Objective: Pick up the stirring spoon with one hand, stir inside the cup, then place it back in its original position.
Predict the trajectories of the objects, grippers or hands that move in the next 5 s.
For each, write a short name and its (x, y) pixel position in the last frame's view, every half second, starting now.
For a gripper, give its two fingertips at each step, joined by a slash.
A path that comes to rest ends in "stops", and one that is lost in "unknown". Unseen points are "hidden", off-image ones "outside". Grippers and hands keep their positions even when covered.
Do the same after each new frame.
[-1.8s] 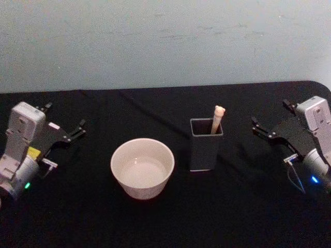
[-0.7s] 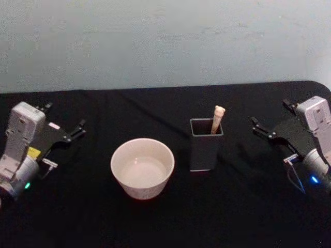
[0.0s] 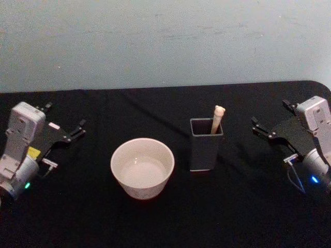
metal spoon with beige handle: (213, 135) (213, 135) (213, 135) (213, 135) (213, 135) (213, 135) (213, 135) (213, 128) (211, 118) (201, 96) (178, 97)
robot's right gripper: (256, 120)/(285, 103) (253, 119)/(283, 102) (231, 127)/(256, 109) (209, 122)/(231, 105) (200, 121)/(222, 104) (202, 120)/(221, 105) (207, 115)/(216, 108) (210, 114)/(215, 110) (214, 92)/(219, 88) (218, 58)/(224, 54) (177, 69)/(182, 64)

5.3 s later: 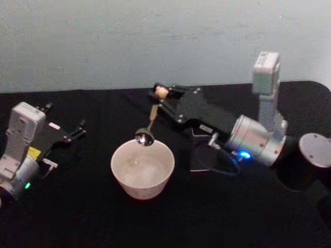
metal spoon with beige handle: (153, 117) (145, 138) (144, 147) (144, 148) (156, 144) (155, 160) (152, 153) (149, 147) (151, 144) (157, 152) (146, 166)
robot's right gripper: (152, 93)/(157, 87) (142, 119)/(146, 113) (139, 129)/(143, 123) (139, 131)/(143, 125) (151, 126)/(155, 120) (152, 142)/(155, 136) (132, 146)/(135, 139) (138, 128)/(142, 122) (146, 125)/(150, 119) (156, 133)/(160, 127) (138, 154)/(141, 147)

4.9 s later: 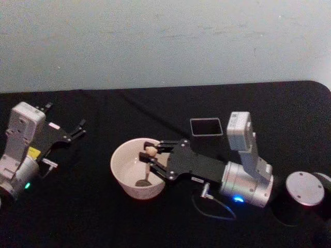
metal spoon with beige handle: (147, 169) (143, 154) (144, 144) (153, 145) (155, 157) (139, 162) (143, 150) (152, 145) (153, 149) (145, 162) (141, 155)
robot's right gripper: (143, 154)/(146, 147) (127, 138)/(131, 131) (139, 123)/(144, 118) (149, 123)/(154, 117) (153, 139)/(157, 133) (132, 149)/(136, 142) (138, 130)/(142, 124) (144, 127)/(149, 121) (156, 129)/(161, 124) (147, 152)/(151, 146) (134, 137)/(138, 131)

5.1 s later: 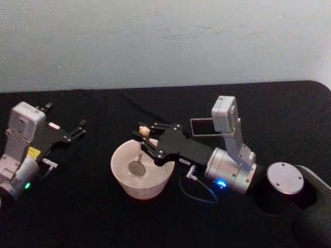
metal spoon with beige handle: (141, 151) (146, 148) (147, 148) (151, 134) (175, 114) (205, 94) (213, 103) (214, 118) (208, 128) (209, 132) (211, 133)
robot's right gripper: (136, 133)/(140, 128) (143, 130)/(147, 124) (144, 129)/(148, 124) (147, 119)/(151, 113) (173, 78)/(178, 72) (209, 65)/(215, 60) (220, 79)/(226, 74) (213, 94)/(219, 89) (207, 106)/(213, 102) (209, 111)/(215, 108) (209, 112)/(215, 109)

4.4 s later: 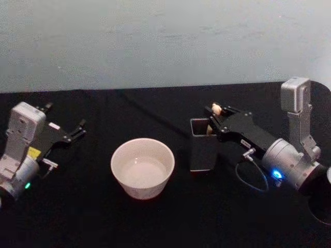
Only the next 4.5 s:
robot's right gripper: (209, 110)/(214, 107) (209, 112)/(215, 109) (207, 113)/(217, 107) (200, 116)/(222, 104) (213, 81)/(242, 67) (241, 95)/(272, 84) (232, 124)/(260, 112) stops

